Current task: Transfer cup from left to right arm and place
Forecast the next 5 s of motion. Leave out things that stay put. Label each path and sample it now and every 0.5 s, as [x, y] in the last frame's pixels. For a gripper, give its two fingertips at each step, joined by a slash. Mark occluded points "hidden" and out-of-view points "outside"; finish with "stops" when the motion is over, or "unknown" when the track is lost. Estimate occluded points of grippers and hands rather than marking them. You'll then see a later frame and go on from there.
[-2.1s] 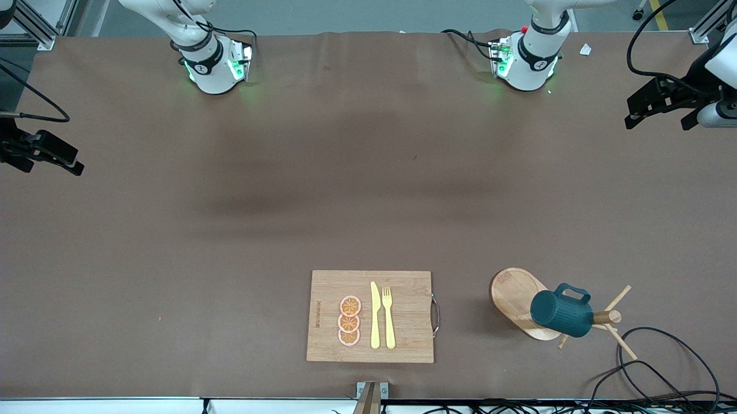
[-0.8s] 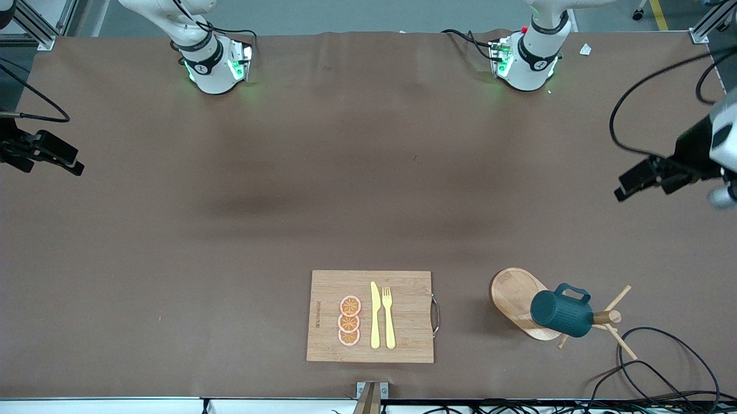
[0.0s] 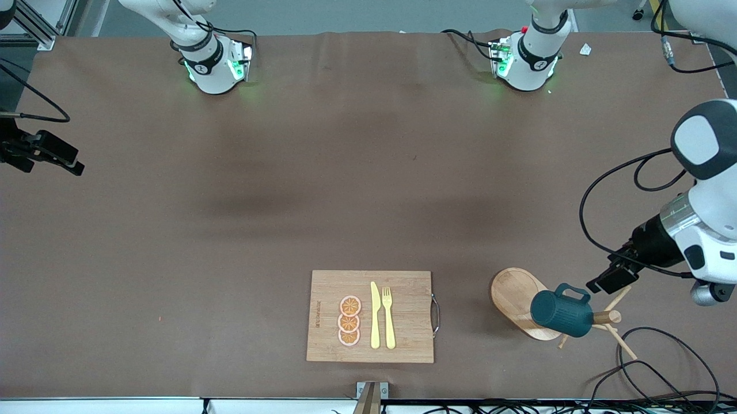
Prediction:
teal mug: [561, 312] [561, 312] [561, 312] [561, 312] [560, 313] [558, 315] [544, 313] [517, 306] [475, 290] [430, 272] [385, 254]
robot's left gripper: [590, 290]/[609, 263] [574, 312]/[581, 281] [575, 320]/[572, 287] [565, 329]/[558, 295] [564, 333]/[555, 299] [561, 333]/[552, 303] [557, 335]/[548, 304] [521, 325]/[515, 294] [455, 292]/[468, 268] [405, 265]/[431, 252] [364, 249]/[394, 241]

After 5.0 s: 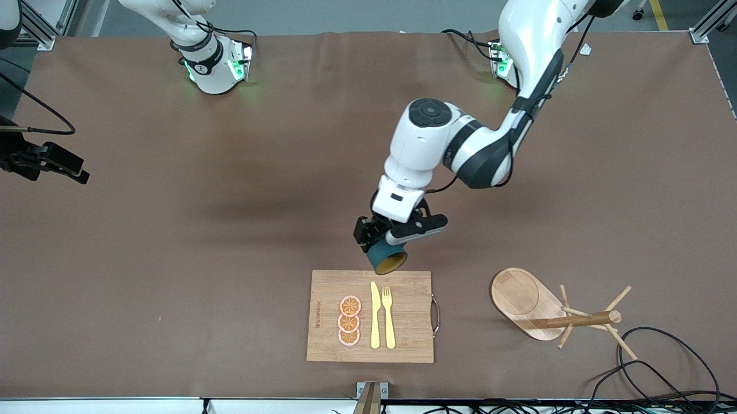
teal mug: [386, 254] [364, 245] [346, 229] [337, 222] [333, 216] [331, 209] [329, 204] stops
robot's left gripper: [364, 249]/[394, 241] [342, 242]/[372, 235] [329, 229]/[358, 224] [321, 222]/[349, 219] [321, 220]/[348, 219] [316, 208]/[345, 207] [313, 189]/[342, 186] [306, 163]/[335, 155] [325, 149]/[357, 136] [402, 184]/[435, 163] [495, 225]/[529, 201]
robot's right gripper: [39, 176]/[84, 179] [50, 181]/[94, 183] [63, 182]/[108, 183] [118, 178]/[161, 172] [97, 176]/[140, 171] [101, 180]/[142, 175] [137, 183]/[177, 180] [171, 183]/[210, 185] [182, 191]/[219, 194] [242, 201]/[275, 208] [320, 189]/[349, 202]

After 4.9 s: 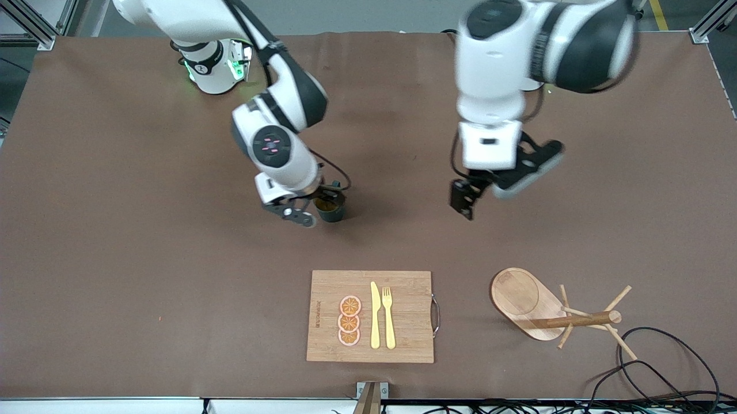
teal mug: [329, 204] hidden hidden hidden [233, 256] [185, 269] [175, 271] stops
robot's left gripper: [469, 217]/[503, 193] [541, 232]/[577, 211] [568, 221]/[611, 208] [603, 197]/[652, 190] [627, 161]/[678, 158] [623, 144]/[674, 142] [615, 144]/[666, 143] [614, 142]/[665, 144] [609, 140]/[659, 143] [604, 135]/[655, 139] [607, 134]/[658, 137]
robot's right gripper: [304, 190]/[334, 202] [324, 202]/[351, 216] [333, 209]/[342, 213] [329, 216]/[330, 216] [257, 245]/[258, 245] [185, 264]/[186, 264] [177, 266]/[178, 266] [178, 266]/[181, 264] [144, 283]/[172, 274] [77, 268]/[123, 255] [24, 207]/[80, 199]

